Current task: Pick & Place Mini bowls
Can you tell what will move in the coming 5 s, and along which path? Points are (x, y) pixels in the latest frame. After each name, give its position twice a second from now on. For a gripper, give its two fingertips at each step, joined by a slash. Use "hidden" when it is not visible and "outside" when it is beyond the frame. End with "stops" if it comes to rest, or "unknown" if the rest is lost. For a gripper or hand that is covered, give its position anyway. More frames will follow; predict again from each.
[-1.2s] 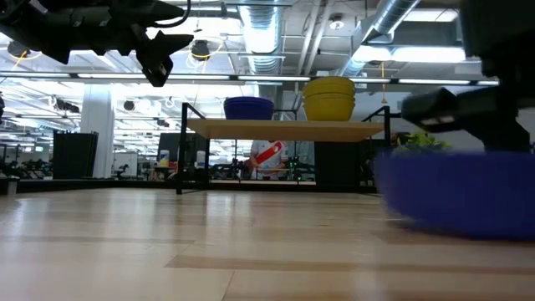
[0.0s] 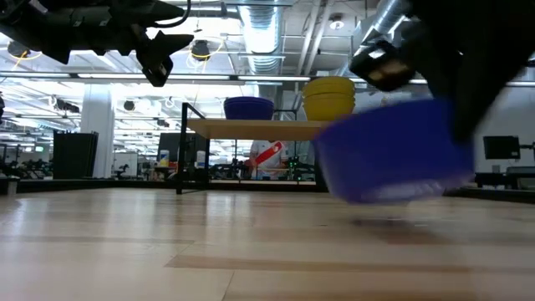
purple mini bowl: (395, 151) hidden hidden hidden hidden hidden (247, 66) (251, 77) (251, 84) (250, 88) (248, 90)
robot's right gripper: (461, 144)/(460, 144) outside outside outside outside (255, 28)/(255, 28) (255, 72)/(255, 72) (261, 85)/(261, 85) (259, 84)/(259, 83) (259, 84)/(256, 81) (262, 86)/(256, 80)

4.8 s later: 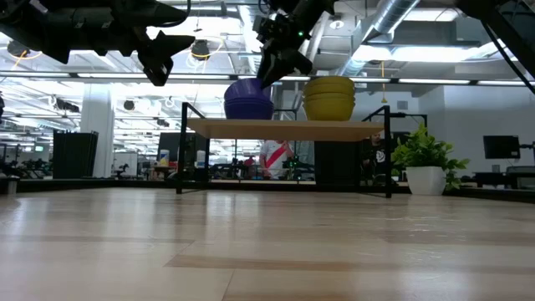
purple mini bowl: (248, 90) (248, 90) (247, 91) (248, 93) (248, 105) stops
robot's left gripper: (191, 32)/(179, 8) (191, 32)/(179, 8) (191, 32)/(179, 8) (191, 32)/(179, 8) (191, 32)/(179, 8) (191, 32)/(179, 8) (191, 32)/(179, 8) (190, 27)/(177, 3) (189, 27)/(176, 3) (180, 8)/outside (148, 22)/outside
robot's right gripper: (261, 85)/(257, 81) (258, 82)/(253, 75) (258, 82)/(256, 80) (261, 84)/(261, 84) (259, 84)/(257, 82) (253, 66)/(249, 60) (272, 51)/(271, 51) (277, 41)/(277, 41) (324, 47)/(324, 47) (394, 39)/(394, 39) (419, 45)/(419, 45)

